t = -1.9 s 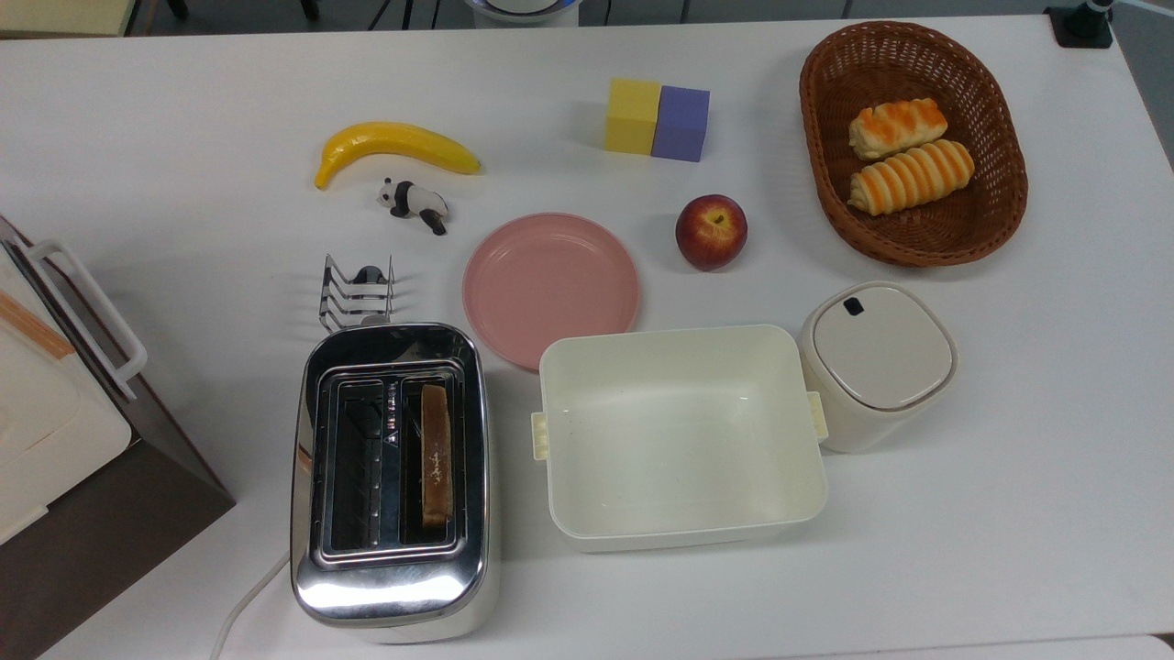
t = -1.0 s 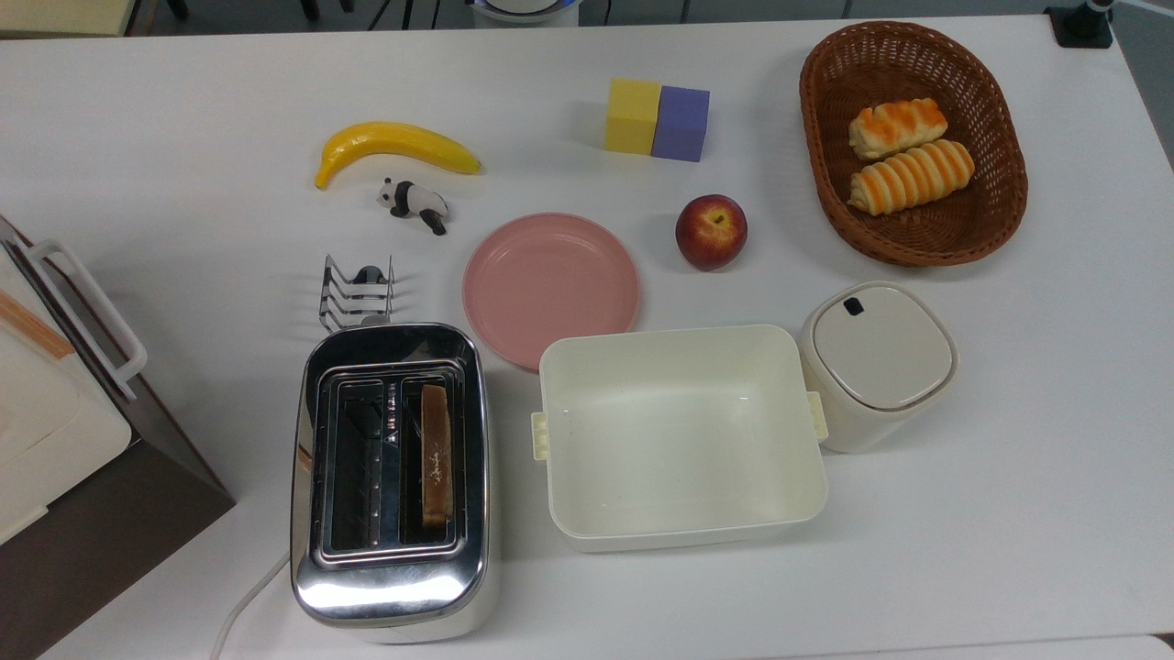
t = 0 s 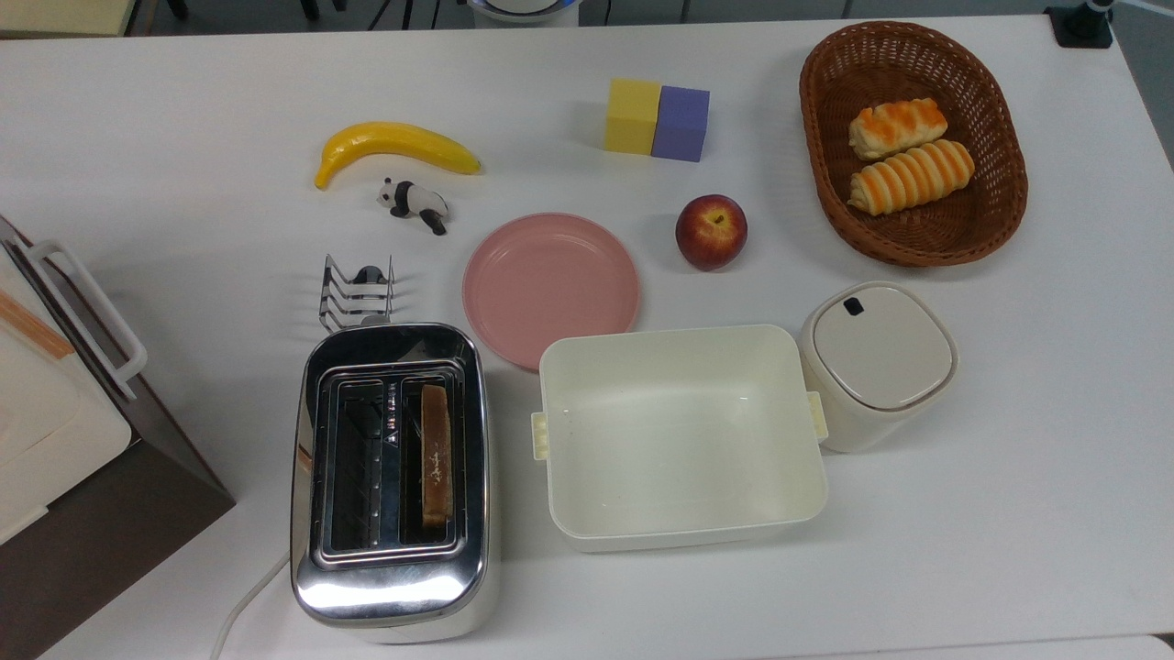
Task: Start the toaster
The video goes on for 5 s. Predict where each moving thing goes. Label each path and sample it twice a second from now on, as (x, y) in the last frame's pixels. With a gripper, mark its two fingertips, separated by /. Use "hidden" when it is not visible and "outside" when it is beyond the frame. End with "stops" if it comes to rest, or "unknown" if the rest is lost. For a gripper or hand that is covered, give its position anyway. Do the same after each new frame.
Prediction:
gripper: (346, 9)/(454, 2) (335, 30)/(447, 22) (340, 117)/(449, 116) (335, 145)/(444, 145) (349, 156)/(399, 157) (367, 216)/(368, 216) (369, 248)/(370, 248) (345, 279)/(346, 279) (351, 285)/(352, 285) (354, 294)/(355, 294) (350, 309)/(351, 309)

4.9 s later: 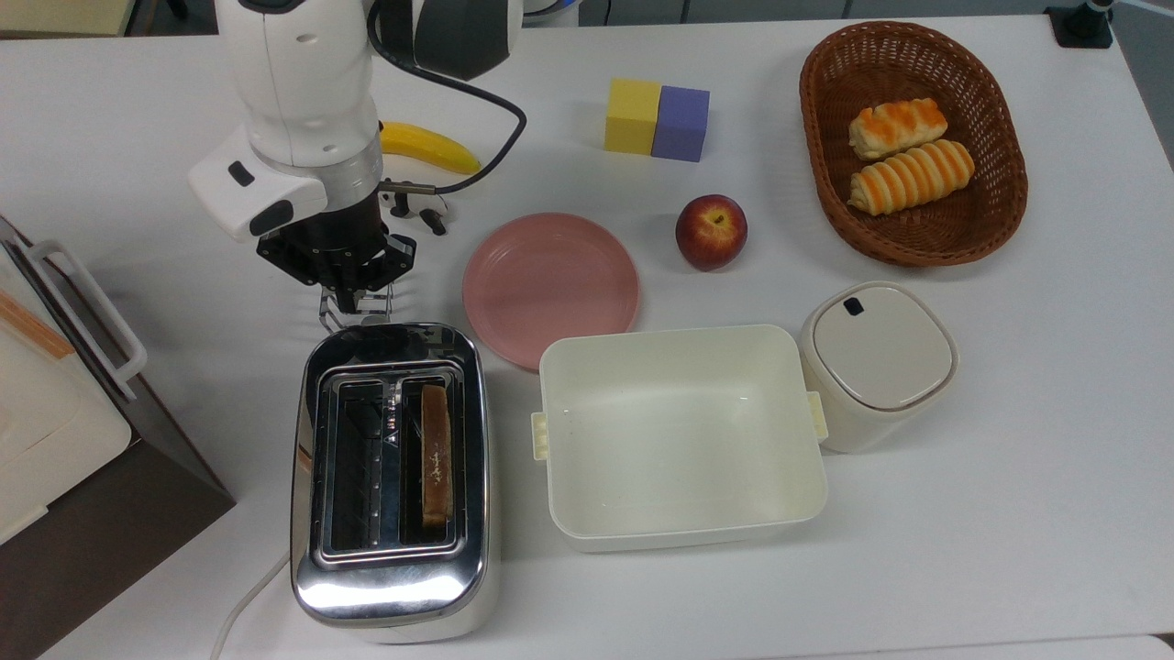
gripper: (350, 308)/(351, 308) (358, 313)/(359, 313) (361, 320)/(362, 320) (369, 333)/(370, 333) (378, 334)/(379, 334) (380, 335)/(381, 335) (383, 344)/(383, 344) (384, 348)/(385, 348) (385, 352)/(386, 352) (385, 352)/(386, 352) (369, 343)/(370, 343)

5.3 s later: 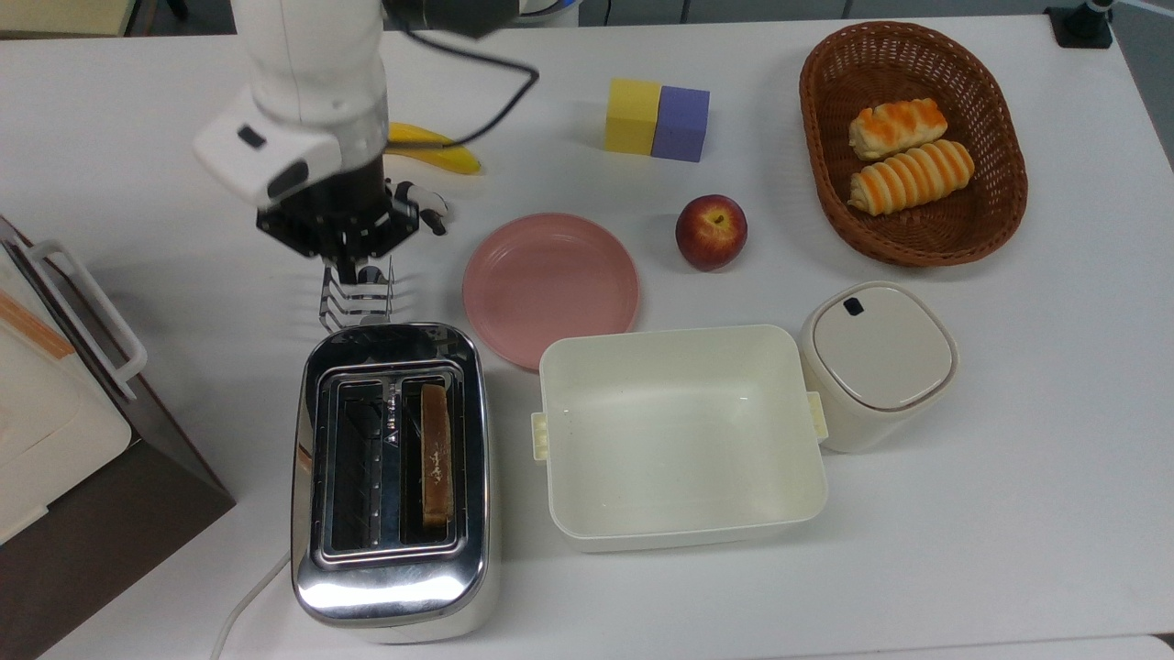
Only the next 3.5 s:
gripper: (350, 285)/(351, 285) (343, 191)/(344, 191) (361, 96)/(362, 96) (363, 74)/(368, 74) (322, 26)/(407, 22) (306, 19)/(418, 14) (306, 19)/(417, 14) (324, 21)/(435, 15)

